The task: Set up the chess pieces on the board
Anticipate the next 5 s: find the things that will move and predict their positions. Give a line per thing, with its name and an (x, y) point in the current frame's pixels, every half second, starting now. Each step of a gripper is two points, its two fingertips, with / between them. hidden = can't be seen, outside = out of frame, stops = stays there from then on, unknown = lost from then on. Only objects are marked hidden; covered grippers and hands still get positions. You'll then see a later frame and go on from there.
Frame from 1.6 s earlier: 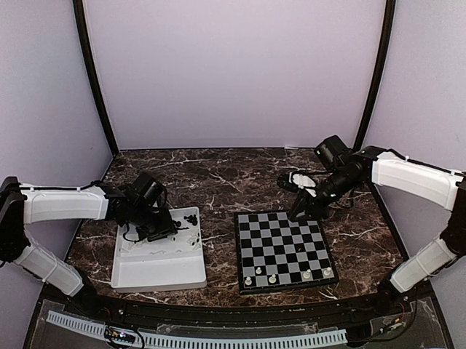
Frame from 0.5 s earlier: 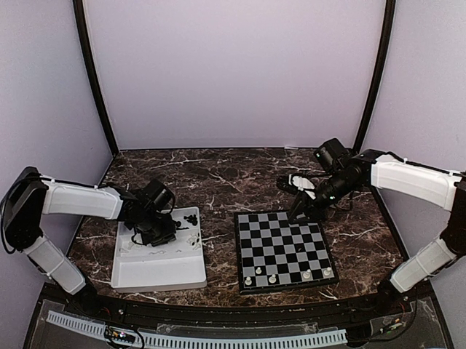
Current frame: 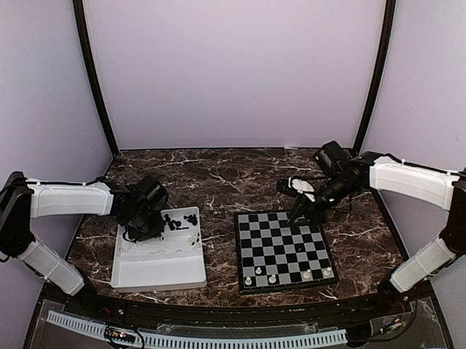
white pawn: (162, 238) hidden hidden hidden hidden hidden hidden hidden (248, 271) stops
white knight: (138, 244) hidden hidden hidden hidden (143, 235) stops
robot's left gripper: (151, 236)/(158, 234) (156, 231)/(166, 229) (156, 237)/(166, 235) (154, 237)/(164, 235) (158, 232)/(162, 232) (163, 218)/(166, 218) (244, 232)/(246, 233) (251, 259)/(253, 260) (250, 266)/(252, 268) stops
robot's right gripper: (290, 225)/(290, 218) (290, 226)/(290, 219) (289, 228)/(289, 221) (288, 229)/(289, 222) (289, 229)/(289, 222) (289, 229)/(289, 222) (303, 215)/(305, 209) (306, 211)/(309, 205) stops

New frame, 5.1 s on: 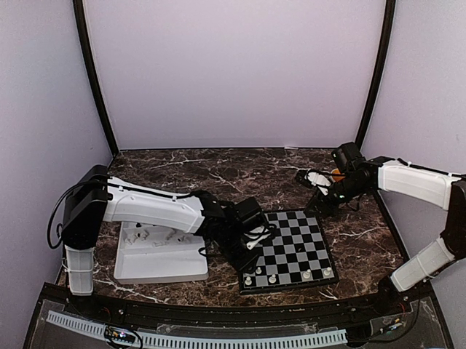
tall white chess piece: (170, 234) (170, 234) (170, 234) (170, 234) hidden hidden (207, 210) (230, 232) (233, 234) (241, 227) (253, 209)
robot's left gripper: (249, 268)/(253, 272) (247, 257)/(254, 264) (181, 210)/(191, 214) (160, 231)/(168, 234) (164, 234)/(171, 236) (168, 233)/(172, 234) (216, 212)/(219, 213) (239, 227)/(240, 228) (240, 232)/(241, 232) (243, 232)/(245, 232) (234, 197)/(239, 200)
robot's right gripper: (305, 213)/(308, 206) (305, 213)/(308, 207) (305, 209)/(307, 203) (294, 206)/(296, 200) (291, 209)/(293, 203) (289, 210)/(291, 204) (260, 212)/(258, 200) (247, 236)/(241, 220) (246, 235)/(240, 218) (245, 232)/(243, 226) (262, 203)/(262, 198)

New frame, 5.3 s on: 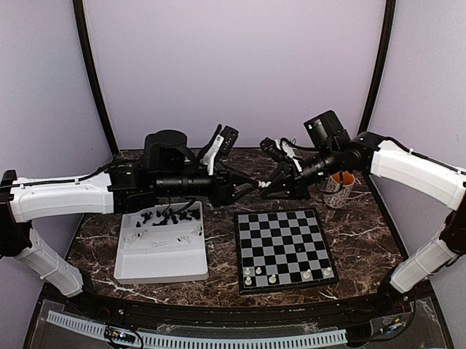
tall white chess piece: (264, 185) (265, 179) (268, 180) (272, 182) (290, 243) (288, 264) (286, 275) stops
robot's left gripper: (249, 178)/(257, 185) (257, 177)/(264, 184) (264, 176)/(267, 178) (270, 177)/(273, 179) (290, 238)/(291, 241) (298, 266)/(299, 269) (290, 270)/(290, 274) (287, 273)/(288, 277) (288, 274)/(288, 277) (284, 276)/(285, 282) (283, 274)/(284, 283)
robot's right gripper: (262, 196)/(261, 192) (262, 193)/(262, 189) (263, 193)/(262, 189) (304, 194)/(304, 185) (328, 189)/(336, 181) stops

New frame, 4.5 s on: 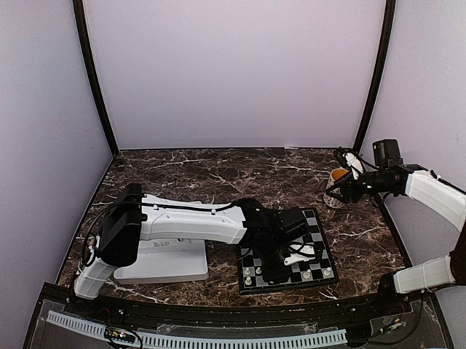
slender white chess piece: (159, 244) (159, 244) (159, 244) (159, 244) (159, 244) (159, 244) hidden hidden (147, 244) stops
robot's left gripper: (284, 276)/(285, 282) (283, 274)/(284, 283) (281, 231)/(285, 245) (161, 218)/(170, 222) (148, 233)/(156, 235) (154, 242)/(162, 243) (152, 243)/(160, 244) (155, 242)/(156, 242) (170, 216)/(170, 216) (143, 227)/(153, 230) (140, 230)/(146, 231)
robot's right gripper: (327, 192)/(335, 184) (327, 192)/(335, 184) (326, 194)/(334, 186) (312, 193)/(316, 184) (282, 210)/(283, 200) (283, 216)/(285, 205) (283, 215)/(284, 205) (282, 215)/(283, 205) (284, 218)/(286, 208) stops

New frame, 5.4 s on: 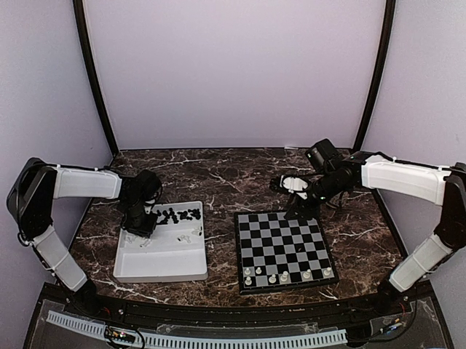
white knight: hidden hidden hidden (216, 192) (228, 200) (230, 215) (232, 223) (236, 216) (235, 200) (238, 194) (242, 191)
robot's left gripper: (142, 235)/(148, 236) (146, 231)/(150, 231) (173, 226)/(176, 226) (214, 193)/(216, 192) (228, 197)/(230, 194) (230, 216)/(231, 214) (235, 223)/(236, 221) (232, 218)/(235, 214) (230, 189)/(235, 187) (235, 195)/(236, 194) (238, 190)/(239, 190)
robot's right gripper: (286, 218)/(287, 208) (286, 219)/(287, 209) (281, 218)/(281, 207) (254, 191)/(257, 180) (239, 200)/(242, 185) (246, 222)/(242, 202) (237, 230)/(234, 216) (240, 223)/(239, 218) (238, 206)/(238, 202) (238, 200)/(239, 197) (264, 210)/(266, 198)

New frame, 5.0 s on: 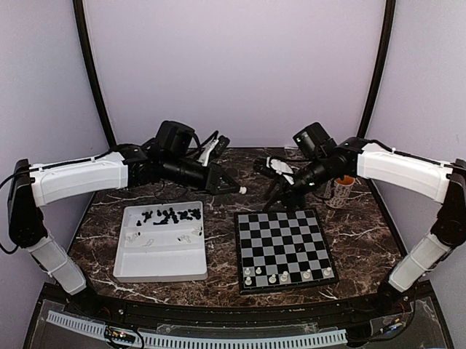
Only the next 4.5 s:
white knight: (242, 190) (259, 241) (264, 271) (261, 279) stops
robot's left gripper: (238, 190)/(239, 190) (260, 243)/(261, 245) (263, 266)/(264, 267) (260, 278)/(260, 280) (261, 279)/(261, 280) (260, 277)/(262, 282) (259, 262)/(262, 270) (161, 215)/(170, 219) (177, 229)/(185, 232) (179, 234)/(186, 236)
robot's right gripper: (264, 210)/(266, 198) (321, 208)/(328, 200) (320, 204)/(327, 195) (320, 204)/(327, 196) (320, 205)/(326, 196) (319, 205)/(326, 196) (319, 205)/(326, 196) (319, 207)/(325, 198) (318, 208)/(324, 200) (318, 210)/(323, 201)

